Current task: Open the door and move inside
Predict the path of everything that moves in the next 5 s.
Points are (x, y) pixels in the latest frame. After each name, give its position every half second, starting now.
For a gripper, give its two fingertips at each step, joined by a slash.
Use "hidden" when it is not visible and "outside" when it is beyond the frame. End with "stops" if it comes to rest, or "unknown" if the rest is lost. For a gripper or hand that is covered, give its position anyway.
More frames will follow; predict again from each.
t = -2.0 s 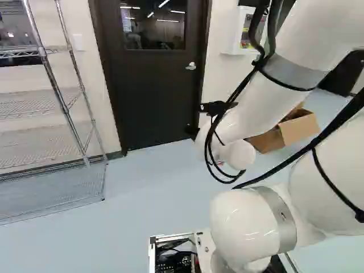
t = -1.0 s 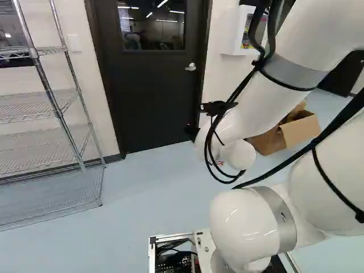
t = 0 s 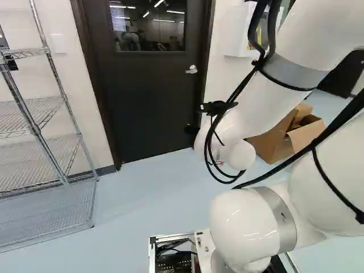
dark door with window: (149, 73) (147, 75) (144, 77) (140, 80) (136, 82) (131, 85) (128, 89) stops
robot's right gripper: (188, 124)/(213, 123) (188, 124)/(213, 123) (188, 124)/(213, 123) (188, 124)/(213, 123) (188, 124)/(213, 123) (188, 124)/(213, 123) (188, 124)/(213, 123) (188, 124)/(213, 123) (188, 120)/(213, 119) (187, 110)/(211, 109) (185, 101)/(209, 100)

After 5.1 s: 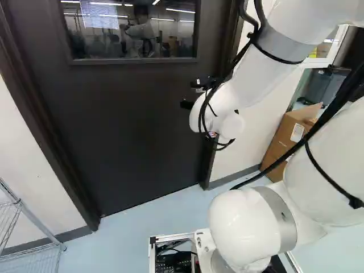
robot's right gripper: (185, 99)/(209, 98) (184, 90)/(207, 90) (183, 82)/(207, 82) (182, 81)/(204, 80) (178, 81)/(200, 81) (178, 87)/(199, 86) (177, 93)/(199, 92) (177, 99)/(198, 98) (177, 101)/(198, 101) (177, 100)/(197, 99) (175, 98)/(195, 96)

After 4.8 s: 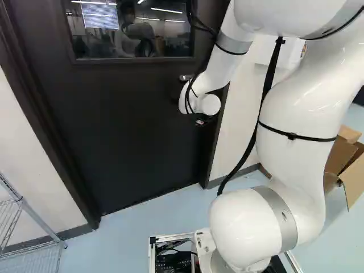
dark door with window: (125, 89) (124, 89) (121, 88) (119, 87) stops
robot's right gripper: (176, 99)/(196, 97) (175, 96)/(194, 95) (172, 94)/(191, 93) (169, 92)/(187, 90) (170, 89)/(187, 90) (173, 89)/(191, 92) (173, 92)/(192, 94) (174, 95)/(193, 95) (172, 98)/(193, 97) (172, 102)/(193, 100) (172, 105)/(194, 102)

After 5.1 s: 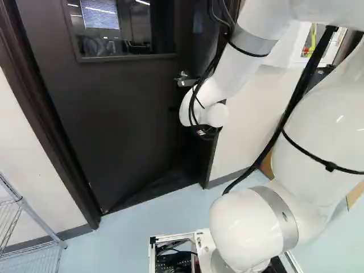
dark door with window: (117, 86) (116, 86) (115, 86) (120, 85) (131, 85) (150, 84) (156, 84) (155, 86) (154, 88) (152, 91) (150, 92)

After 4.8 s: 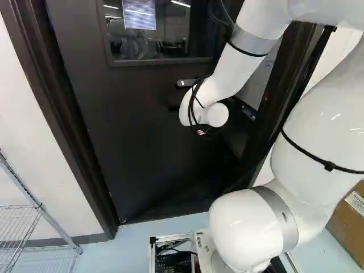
dark door with window: (151, 92) (147, 91) (143, 90) (135, 89) (129, 88) (124, 88) (119, 87) (114, 87) (108, 87) (102, 88) (99, 88)
robot's right gripper: (172, 105)/(194, 102) (173, 104)/(194, 102) (174, 100)/(196, 102) (171, 98)/(192, 102) (163, 97)/(183, 100) (155, 95)/(175, 98) (147, 94)/(167, 96) (139, 93)/(159, 94) (130, 93)/(150, 93) (121, 93)/(141, 92) (114, 95)/(133, 92)

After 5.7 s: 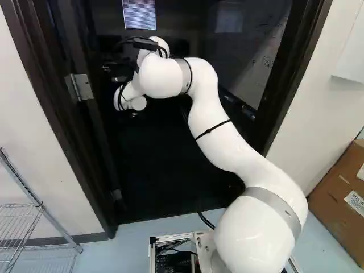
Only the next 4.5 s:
robot's right gripper: (112, 94)/(132, 92) (121, 94)/(140, 94) (132, 94)/(151, 95) (140, 95)/(159, 97) (143, 98)/(163, 98) (146, 101)/(166, 99) (149, 101)/(169, 98) (152, 101)/(172, 97) (155, 100)/(175, 97) (163, 101)/(184, 99)

